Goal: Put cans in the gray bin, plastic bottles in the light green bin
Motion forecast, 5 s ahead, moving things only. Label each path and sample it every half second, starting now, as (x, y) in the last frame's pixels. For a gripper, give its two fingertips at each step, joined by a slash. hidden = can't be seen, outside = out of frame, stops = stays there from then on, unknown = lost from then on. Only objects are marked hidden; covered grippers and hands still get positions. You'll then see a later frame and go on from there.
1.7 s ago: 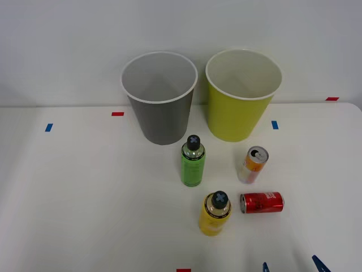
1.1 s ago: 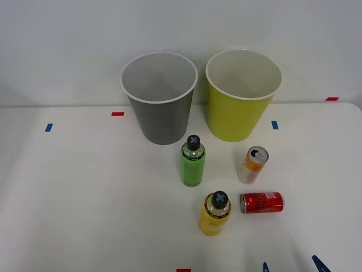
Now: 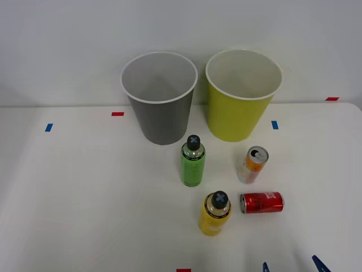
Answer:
robot's right gripper: (267, 266)/(313, 259) (274, 264)/(319, 260) (283, 246)/(328, 246) (288, 231)/(333, 240) (294, 234)/(340, 254) (283, 212)/(314, 245) (275, 193)/(292, 232) (265, 186)/(279, 224) (264, 187)/(277, 226) (257, 182)/(269, 219) (255, 184)/(271, 219)

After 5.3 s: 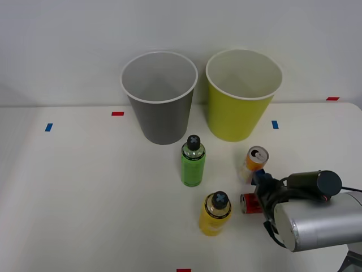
red soda can: (262, 202) (262, 202) (261, 206) (261, 204) (271, 210) (292, 220) (296, 206) (266, 150) (236, 94) (206, 67) (176, 50)
robot's right gripper: (254, 185)/(271, 220) (252, 183)/(269, 218) (260, 193)/(270, 209) (265, 199)/(266, 200) (271, 200)/(272, 201) (304, 222)/(305, 223) (310, 197)/(311, 197) (299, 140)/(300, 140) (249, 84)/(249, 84) (190, 37)/(191, 37) (169, 30)/(170, 30)

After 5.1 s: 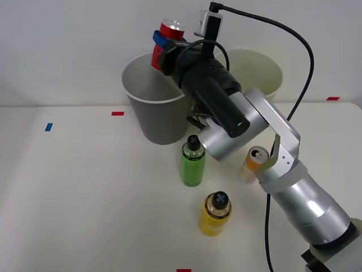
red soda can: (167, 46) (160, 53) (157, 48) hidden hidden hidden hidden hidden hidden hidden hidden
robot's right gripper: (164, 32)/(165, 33) (155, 41)/(156, 41) (148, 36)/(159, 36) (132, 37)/(171, 39) (137, 34)/(176, 35) (170, 31)/(208, 37) (239, 71)/(280, 81) (295, 126)/(339, 140) (312, 185)/(357, 205) (297, 217)/(336, 239) (295, 234)/(328, 250)

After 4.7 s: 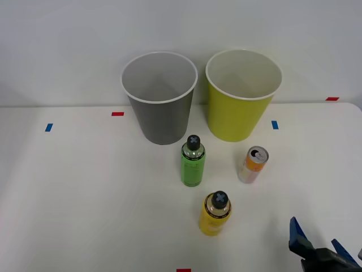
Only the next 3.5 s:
robot's right gripper: (296, 220)/(333, 241) (296, 245)/(327, 261) (296, 255)/(336, 264) (290, 257)/(332, 265) (281, 257)/(327, 258) (277, 257)/(324, 261) stops

